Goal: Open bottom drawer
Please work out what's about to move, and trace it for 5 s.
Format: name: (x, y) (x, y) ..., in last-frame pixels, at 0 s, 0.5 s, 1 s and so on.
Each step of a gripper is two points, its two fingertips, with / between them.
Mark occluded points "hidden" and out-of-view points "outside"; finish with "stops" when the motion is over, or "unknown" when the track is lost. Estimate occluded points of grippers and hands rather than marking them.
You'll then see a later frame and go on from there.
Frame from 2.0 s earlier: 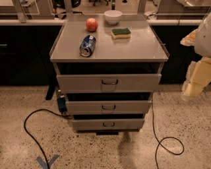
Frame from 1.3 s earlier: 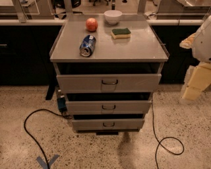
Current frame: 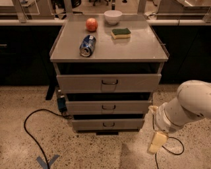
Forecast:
white gripper with yellow fingers: (149, 108)/(150, 153) (148, 108)/(149, 153) (142, 111)/(141, 153) (136, 113)/(132, 150) (134, 112)/(125, 145) (133, 114)/(123, 144) (131, 116)/(121, 145) (127, 120)/(117, 146) (123, 124)/(113, 148) (122, 125)/(113, 148) (122, 123)/(112, 145)

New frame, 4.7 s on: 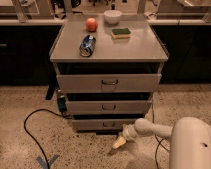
grey drawer with black handle: (108, 124) (108, 124) (108, 124) (108, 124) (108, 124) (108, 124) (108, 124) (108, 128) (108, 131) (109, 133) (109, 134)
white gripper with yellow fingers: (123, 125)/(113, 148) (121, 122)/(111, 144) (119, 119)/(109, 141) (119, 118)/(108, 139) (118, 118)/(108, 138) (117, 118)/(107, 137) (117, 118)/(107, 135) (117, 122)/(107, 138) (117, 126)/(107, 142) (118, 131)/(108, 147) (117, 133)/(107, 149)

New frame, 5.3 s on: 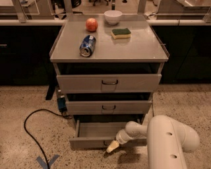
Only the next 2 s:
grey drawer with black handle: (109, 134) (109, 137) (109, 139) stops
white gripper with yellow fingers: (117, 136)/(107, 152) (118, 142)/(108, 158) (118, 148)/(108, 165) (117, 149)/(108, 166) (118, 152)/(108, 168)

